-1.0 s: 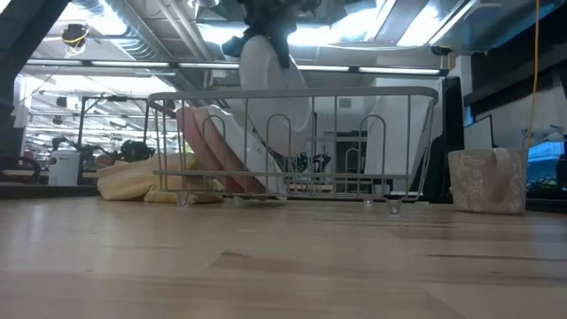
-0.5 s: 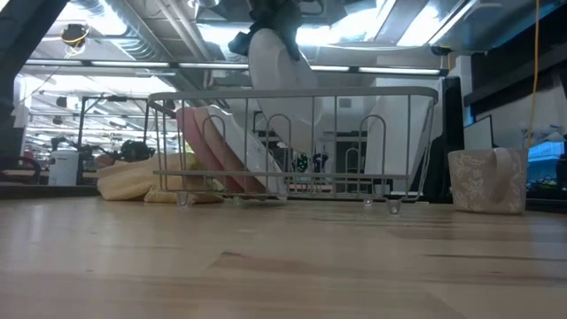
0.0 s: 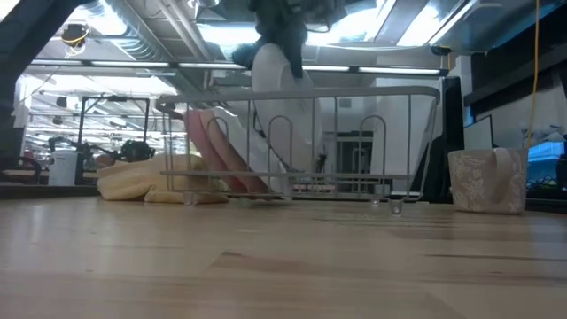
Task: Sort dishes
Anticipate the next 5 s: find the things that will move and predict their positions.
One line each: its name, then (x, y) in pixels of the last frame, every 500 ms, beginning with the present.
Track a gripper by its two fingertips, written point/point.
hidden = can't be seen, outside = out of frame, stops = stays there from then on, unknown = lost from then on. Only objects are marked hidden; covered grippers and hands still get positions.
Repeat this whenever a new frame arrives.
white plate: (286, 107) (291, 121) (299, 130) (296, 138) (288, 146) (281, 154) stops
pink plate: (215, 152) (226, 154) (229, 155) (225, 156) stops
white plate: (252, 152) (263, 155) (265, 156) (258, 157) stops
robot's left gripper: (296, 83)/(299, 82) (292, 97)/(299, 95) (304, 99)/(309, 96) (305, 119)/(310, 116) (275, 123)/(287, 120) (247, 114)/(258, 110) (265, 109)/(276, 104) (251, 52)/(253, 39) outside outside (165, 22)/outside
robot's right gripper: outside outside outside outside outside outside outside outside outside outside (456, 36)/(458, 47)

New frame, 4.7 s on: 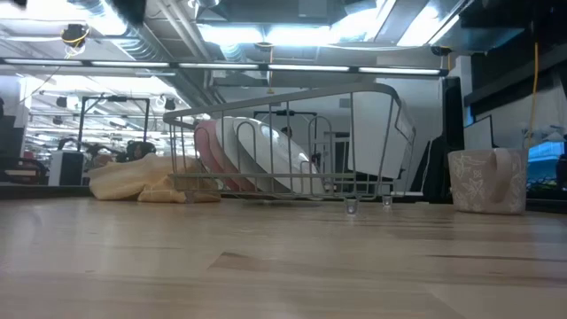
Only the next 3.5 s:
robot's left gripper: outside (157, 28)/(145, 6) (154, 72)/(152, 56) (140, 120)/(143, 106) stops
robot's right gripper: (459, 9)/(462, 17) (464, 14)/(460, 28) outside outside (528, 26)/(510, 38) (489, 73)/(480, 79) stops

